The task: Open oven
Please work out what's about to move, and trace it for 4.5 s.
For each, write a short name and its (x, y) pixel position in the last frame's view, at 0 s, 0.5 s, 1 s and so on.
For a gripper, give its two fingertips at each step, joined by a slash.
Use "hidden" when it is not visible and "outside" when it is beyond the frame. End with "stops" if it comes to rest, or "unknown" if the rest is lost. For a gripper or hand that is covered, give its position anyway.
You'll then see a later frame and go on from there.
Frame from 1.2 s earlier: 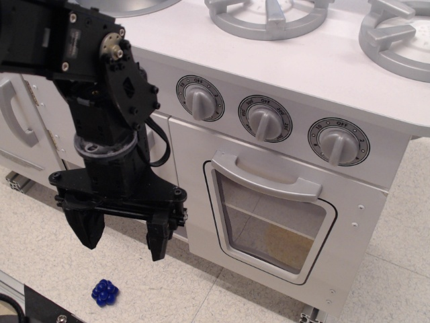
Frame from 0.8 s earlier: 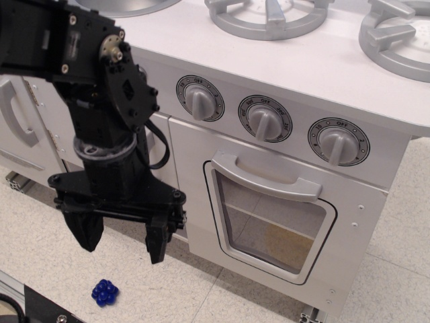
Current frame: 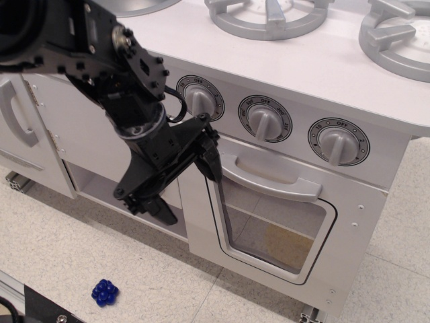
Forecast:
white oven door with window: (270, 217) (270, 217) (270, 217) (269, 221) (266, 228) (264, 240) (265, 268) (268, 283) stops
black robot gripper: (173, 223)/(218, 181) (191, 211)/(222, 167) (214, 209)/(244, 166) (220, 215)/(252, 173) (214, 227)/(249, 187) (200, 244)/(241, 209) (162, 254)/(220, 231) (141, 220)/(206, 204) (139, 207)/(198, 190) (135, 224)/(192, 209)

